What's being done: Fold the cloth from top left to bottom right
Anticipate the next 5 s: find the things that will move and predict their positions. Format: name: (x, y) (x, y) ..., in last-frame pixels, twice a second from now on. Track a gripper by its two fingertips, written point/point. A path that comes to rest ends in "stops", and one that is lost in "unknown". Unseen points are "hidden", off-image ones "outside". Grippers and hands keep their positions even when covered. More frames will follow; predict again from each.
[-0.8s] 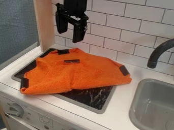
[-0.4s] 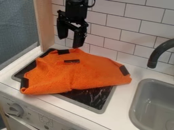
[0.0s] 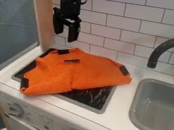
orange cloth: (74, 72) (74, 72) (74, 72) (74, 73) (74, 73) (74, 71) (74, 68) (74, 72) (75, 77) stops
black robot gripper: (59, 33)/(72, 41) (57, 40)/(67, 47) (54, 48)/(63, 53) (54, 52)/(61, 57) (56, 54)/(60, 56) (57, 48)/(59, 50) (57, 42)/(59, 45) (56, 57)/(58, 59) (54, 71)/(58, 75) (52, 71)/(60, 80) (53, 64)/(64, 76)

